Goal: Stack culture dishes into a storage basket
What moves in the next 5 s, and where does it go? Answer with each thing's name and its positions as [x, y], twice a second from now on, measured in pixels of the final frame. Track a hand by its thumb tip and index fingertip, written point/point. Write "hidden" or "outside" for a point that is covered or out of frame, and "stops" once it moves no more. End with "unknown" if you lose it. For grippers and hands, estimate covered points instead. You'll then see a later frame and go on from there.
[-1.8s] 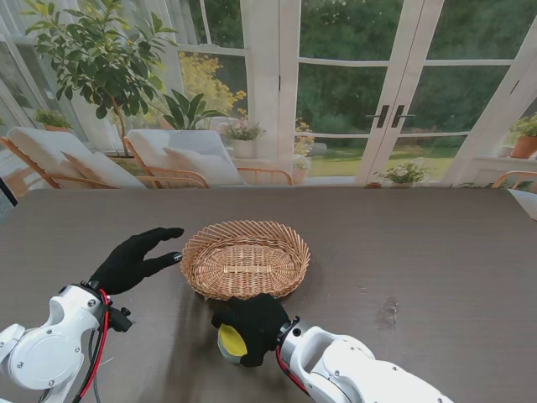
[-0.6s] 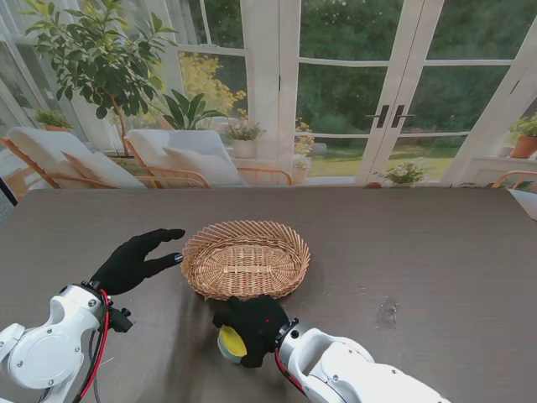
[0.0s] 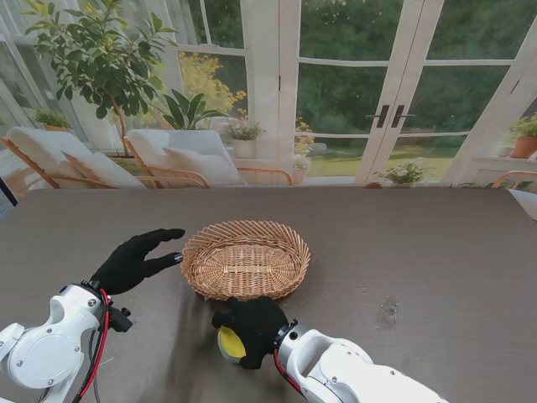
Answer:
right hand: [241, 363]/[214, 325] [242, 364]/[214, 325] [241, 363]/[213, 323] [241, 358]/[218, 318] [244, 348]/[228, 308] [256, 322]/[252, 286] [256, 316]/[251, 279] [245, 330]/[237, 293] [236, 349]/[222, 311] [233, 363]/[213, 327] [235, 364]/[211, 330]

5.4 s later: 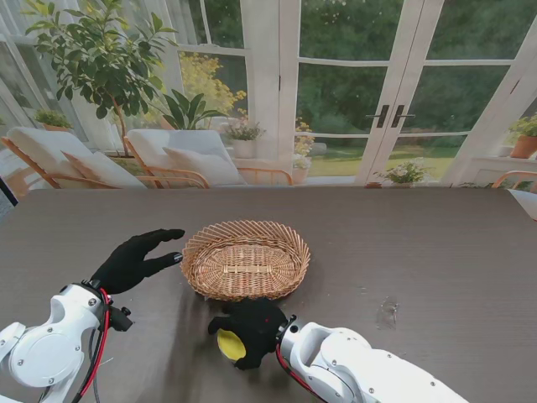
right hand: [236, 364]/[210, 332] [238, 364]/[211, 331] [238, 366]/[211, 334] [237, 370]/[210, 338] [237, 370]/[210, 338] [237, 368]/[211, 338] [239, 368]/[211, 339] [237, 366]/[211, 339] [239, 364]/[214, 339] stops

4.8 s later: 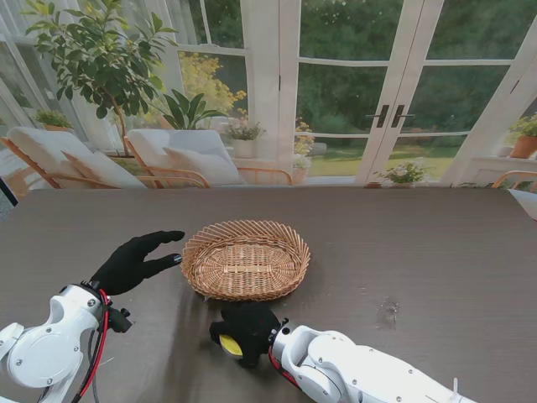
yellow-topped stack of culture dishes: [241, 337] [242, 338] [244, 338] [246, 338] [247, 338] [247, 338] [248, 338] [249, 338] [254, 340] [264, 347] [272, 343]
right hand: [240, 364]/[216, 342] [241, 364]/[217, 343] [243, 364]/[221, 345] [244, 364]/[224, 347] [244, 364]/[226, 348] [244, 364]/[226, 348] [244, 364]/[227, 348] [245, 364]/[228, 347] [249, 367]/[232, 348] [257, 374]/[241, 353] [261, 370]/[248, 346]

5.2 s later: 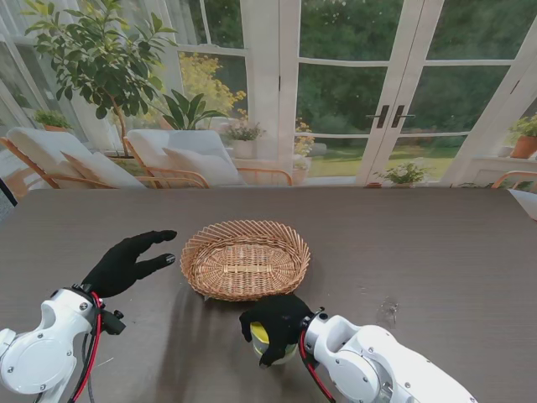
yellow-topped stack of culture dishes: [273, 338] [273, 296] [266, 262] [259, 246] [256, 239] [254, 249] [252, 254] stops
right hand: [261, 365]/[248, 340] [257, 322]/[248, 298] [249, 287]/[242, 263] [241, 269]/[237, 246] [239, 259]/[235, 240] [238, 268]/[234, 249] [238, 273]/[232, 254] [238, 274]/[232, 256] [238, 275]/[232, 256] [238, 274]/[230, 255] [238, 273]/[228, 254]

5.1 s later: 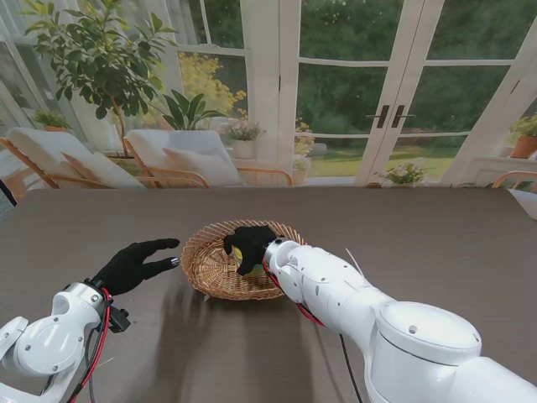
right hand: [238, 273]/[227, 254] [237, 272]/[227, 252] [237, 271]/[226, 249] [236, 271]/[224, 248] [235, 270]/[223, 247] [233, 268]/[222, 245] [232, 267]/[222, 243] [232, 266]/[223, 242] [231, 265]/[223, 241] stops

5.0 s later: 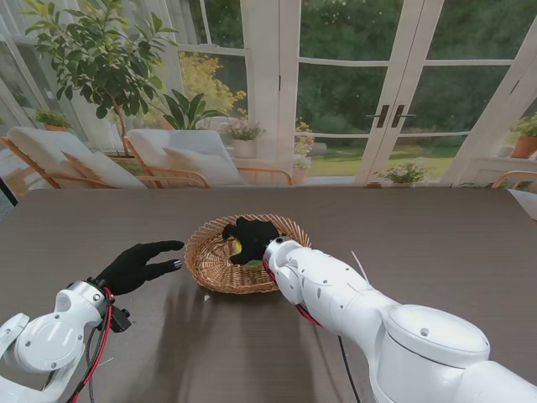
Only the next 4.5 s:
left hand: [181, 264]/[183, 244] [181, 264]/[184, 245] [181, 264]/[184, 245] [181, 264]/[184, 245] [181, 264]/[184, 245] [181, 263]/[184, 245] [182, 262]/[184, 243] [184, 262]/[186, 240] [188, 259]/[191, 237] [191, 256]/[195, 233]
right hand: [230, 261]/[224, 238] [230, 258]/[225, 234] [228, 253]/[224, 230] [227, 251]/[222, 227] [227, 249]/[222, 224] [228, 241]/[223, 216] [231, 224]/[229, 202] [241, 216]/[244, 194] [275, 225]/[276, 204] [301, 243]/[300, 222]

